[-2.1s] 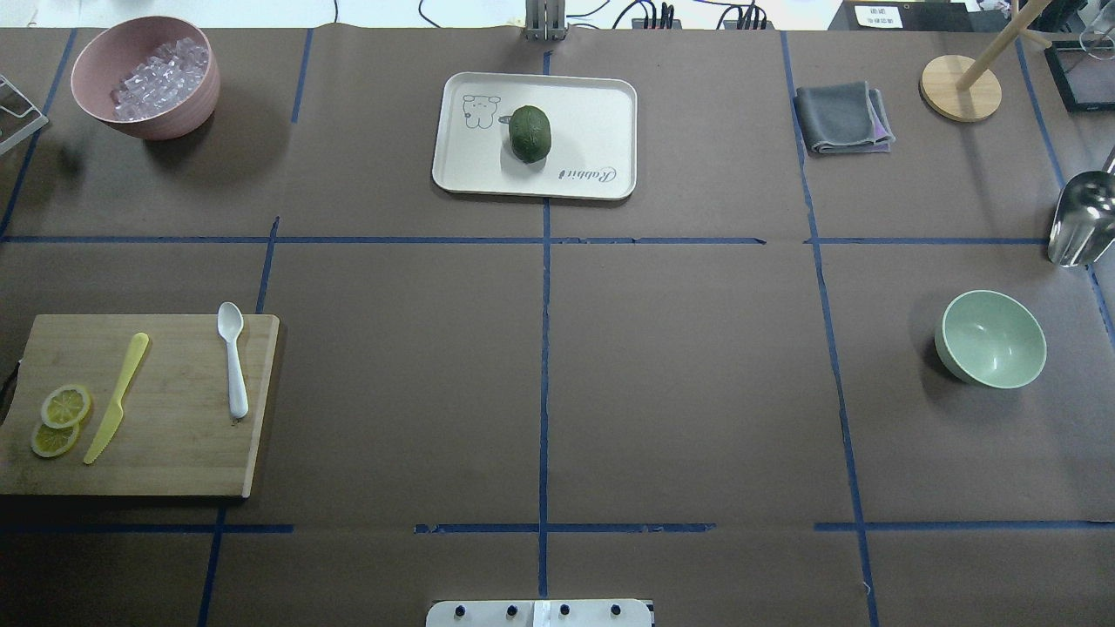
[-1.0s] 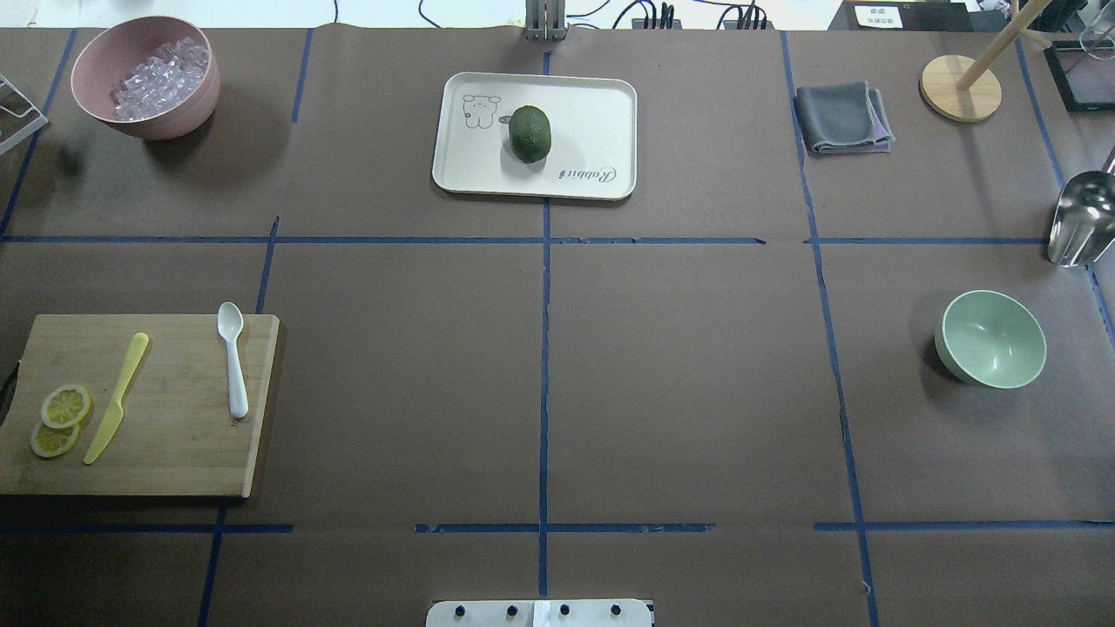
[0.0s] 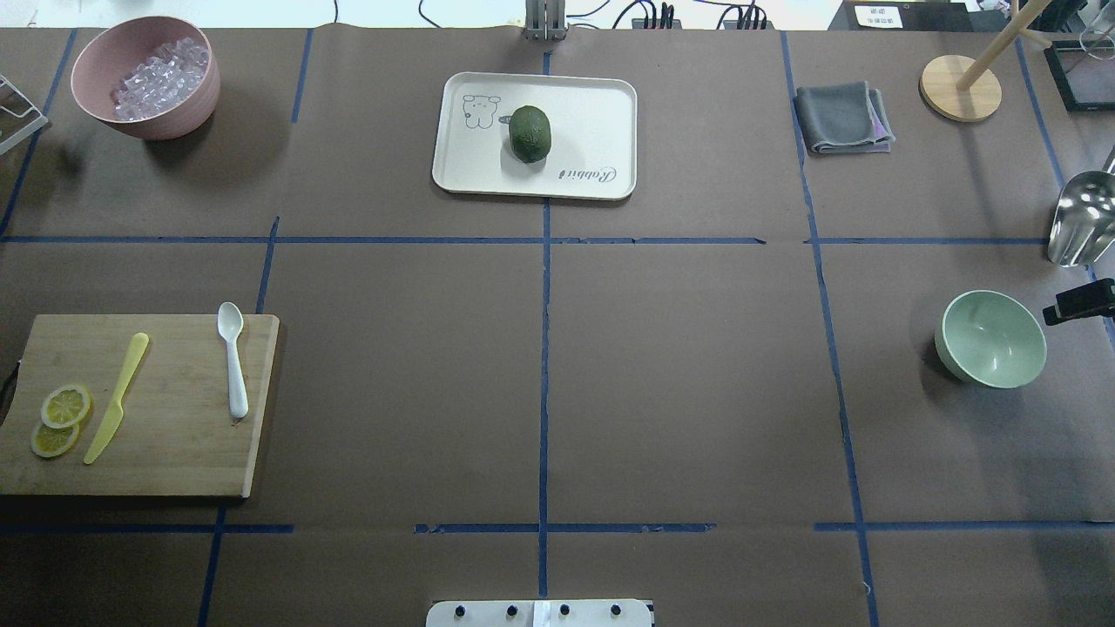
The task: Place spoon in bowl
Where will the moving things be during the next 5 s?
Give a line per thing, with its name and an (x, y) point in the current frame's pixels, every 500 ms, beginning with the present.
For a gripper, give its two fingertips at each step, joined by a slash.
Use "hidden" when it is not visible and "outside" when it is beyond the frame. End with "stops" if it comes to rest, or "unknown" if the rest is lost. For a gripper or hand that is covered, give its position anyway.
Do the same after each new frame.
light green bowl: (991, 340) (991, 340) (990, 340) (987, 340) (980, 337) (900, 310) (745, 287) (576, 298) (559, 309) (540, 333) (544, 334)
robot's right gripper: (1047, 315)/(1110, 314) (1029, 334)/(1088, 332) (1018, 337)/(1071, 334) (1012, 334)/(1046, 332) (1015, 330)/(1017, 330) (935, 303)/(937, 303) (766, 291)/(768, 291) (605, 314)/(607, 315) (570, 337)/(572, 338) (587, 345)/(590, 345) (576, 330)/(613, 341)

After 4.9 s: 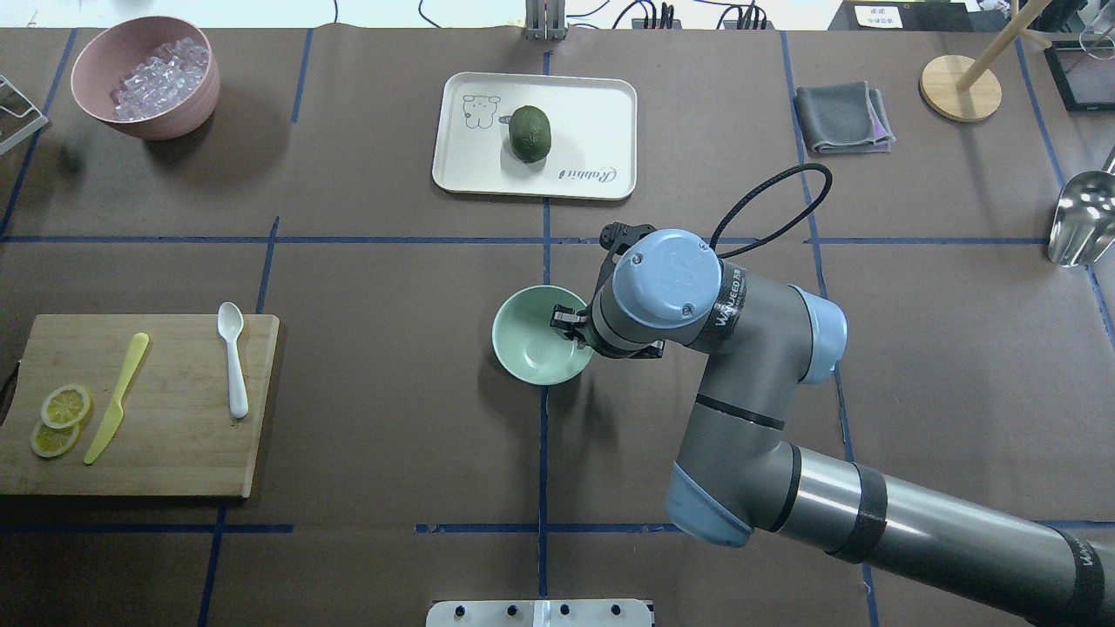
robot's left gripper: outside outside outside outside outside outside/(55, 267) (94, 328)/(167, 317) (163, 375)/(233, 362) (197, 366)/(263, 355) (212, 367)/(267, 357) (218, 367)/(260, 359)
robot's right gripper: (580, 338)/(605, 345) (601, 279)/(665, 298) (738, 243)/(802, 247) (956, 227)/(1017, 215) outside outside stops

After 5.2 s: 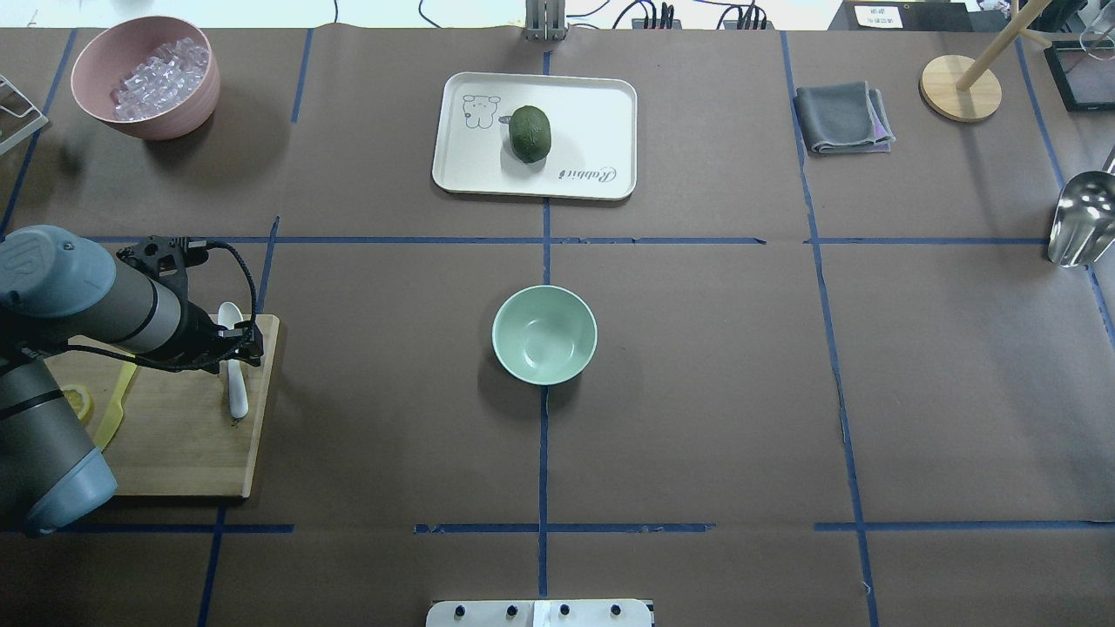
white plastic spoon: (233, 357) (233, 357) (237, 353) (241, 348) (278, 331) (359, 331) (419, 349) (467, 341) (508, 339) (523, 343) (524, 349)
robot's left gripper: (219, 367)/(257, 360) (222, 367)/(251, 362) (231, 365)/(242, 363) (234, 359)/(246, 357) (271, 330)/(282, 332) (369, 335)/(378, 340) (410, 355)/(418, 363) (460, 343)/(467, 352) (506, 337)/(513, 345) (515, 343)/(533, 363) (485, 324)/(531, 369)

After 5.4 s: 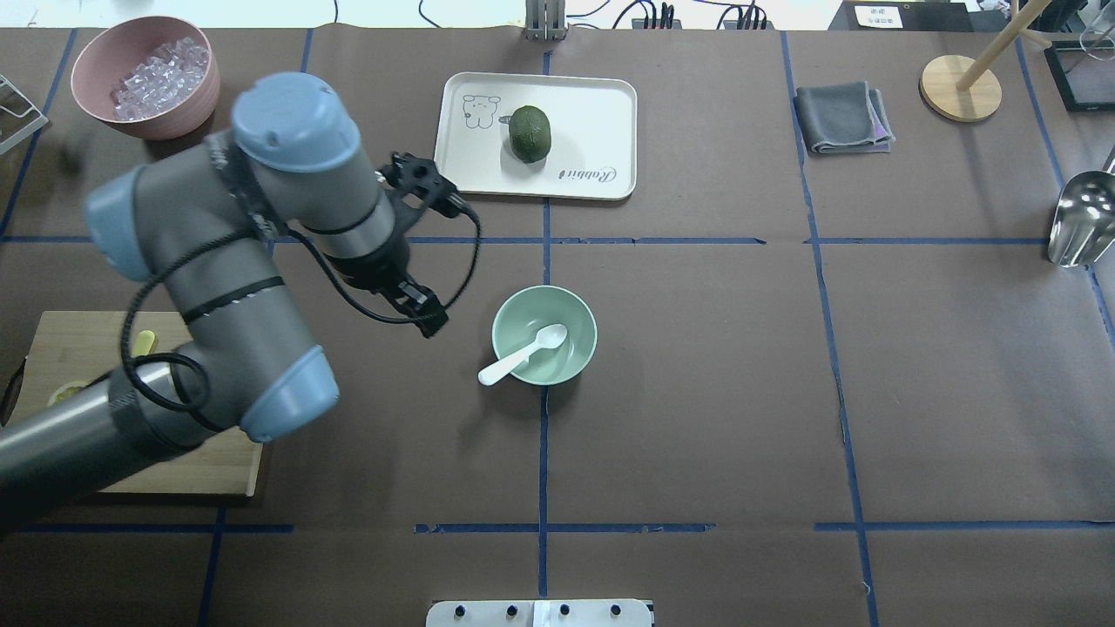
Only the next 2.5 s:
robot's left gripper: (380, 289)/(429, 328) (201, 207)/(262, 233) outside/(36, 198) outside outside outside

